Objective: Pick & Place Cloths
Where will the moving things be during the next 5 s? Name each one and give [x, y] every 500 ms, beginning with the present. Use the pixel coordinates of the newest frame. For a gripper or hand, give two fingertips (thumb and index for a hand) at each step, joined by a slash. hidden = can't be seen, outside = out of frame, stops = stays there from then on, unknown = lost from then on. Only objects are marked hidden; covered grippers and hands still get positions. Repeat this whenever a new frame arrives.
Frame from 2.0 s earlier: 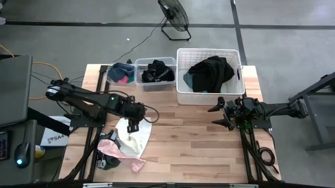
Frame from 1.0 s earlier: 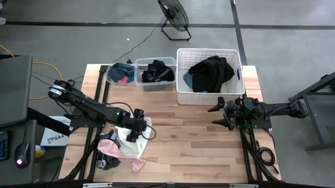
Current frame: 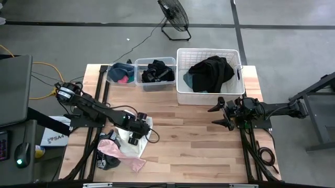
white cloth: [138, 135] [146, 128] [161, 118] [155, 105] [149, 93] [144, 79] [147, 64] [150, 57] [154, 61] [158, 66] [160, 69]
white sock with grey stripes: [129, 139] [137, 134] [153, 124] [154, 122] [154, 120] stops
pink sock: [120, 155] [129, 148] [150, 137] [153, 135] [156, 132] [159, 131] stops
black underwear with lettered waistband: [108, 151] [117, 147] [138, 137] [141, 136] [143, 134] stops
robot's left gripper: [146, 128]/[144, 133] [153, 126]/[153, 127] [165, 115]/[165, 115] [160, 106]/[160, 106] [154, 91]/[154, 91] [140, 78]/[140, 78] [141, 59]/[141, 59] [147, 45]/[147, 45] [152, 51]/[152, 51] [153, 59]/[153, 59] [150, 66]/[150, 66]

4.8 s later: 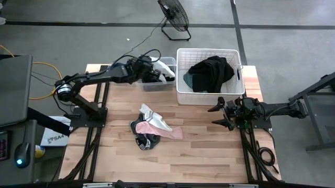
robot's left gripper: [152, 64]/[152, 64] [151, 68]/[151, 68] [149, 70]/[151, 70] [144, 63]/[150, 65] [154, 66]/[155, 67] [159, 65]/[159, 65] [159, 71]/[159, 71] [158, 66]/[158, 66] [165, 65]/[165, 65] [165, 70]/[165, 70] [162, 70]/[162, 70]

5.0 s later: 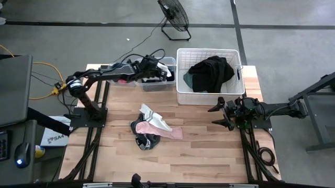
white sock with grey stripes: [154, 118] [154, 118] [154, 118] [154, 118] [155, 118] [155, 118] [155, 115] [151, 108] [147, 101] [139, 91] [125, 74]
robot's left gripper: [162, 70]/[162, 70] [161, 66]/[165, 70] [156, 94]/[157, 101] [154, 109]/[155, 118] [159, 111]/[158, 122] [160, 114]/[158, 123] [159, 118]/[159, 119] [160, 115]/[160, 115] [150, 102]/[150, 102] [137, 83]/[137, 83] [117, 67]/[117, 67]

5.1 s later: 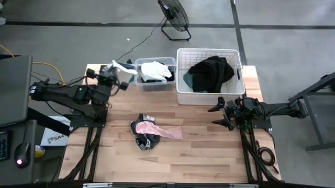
white sock with grey stripes: [122, 71] [121, 68] [121, 66] [122, 65] [119, 61] [123, 65] [125, 70] [125, 73] stops
human hand: outside outside outside outside outside outside outside [132, 185]/[121, 183] [135, 181]/[124, 177] [135, 180]/[123, 177] [131, 183]/[120, 179]
robot's left gripper: [115, 64]/[115, 64] [109, 57]/[109, 57] [112, 57]/[112, 57] [111, 51]/[111, 51] [104, 45]/[104, 45] [110, 54]/[110, 54] [113, 66]/[113, 66] [117, 72]/[117, 72] [121, 76]/[121, 76] [123, 77]/[123, 77] [118, 73]/[121, 73]

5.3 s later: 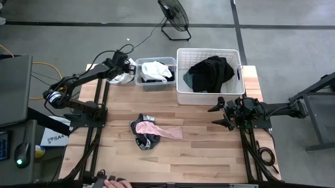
human hand: [128, 184]/[118, 181] [125, 180]/[115, 174] [126, 171]/[117, 167] [125, 175]/[115, 170] [123, 179]/[114, 173] [117, 184]/[108, 180] outside outside outside outside outside
robot's left gripper: [124, 66]/[127, 66] [125, 59]/[129, 59] [125, 60]/[132, 59] [128, 62]/[134, 61] [130, 62]/[130, 62] [123, 59]/[123, 59] [125, 49]/[125, 49] [125, 63]/[125, 63] [121, 70]/[121, 70] [118, 66]/[122, 66] [120, 66]/[124, 67]

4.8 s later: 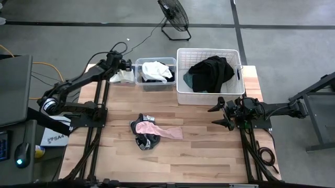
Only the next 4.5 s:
human hand: outside outside [129, 184]/[120, 181] [129, 181]/[118, 177] [128, 176]/[116, 172] outside outside outside outside outside
robot's left gripper: [117, 61]/[123, 61] [120, 73]/[120, 73] [121, 71]/[121, 71] [122, 70]/[122, 70] [121, 69]/[121, 69] [121, 65]/[124, 65] [124, 74]/[130, 75] [136, 96]/[139, 101] [136, 115]/[136, 122] [136, 121]/[134, 127]

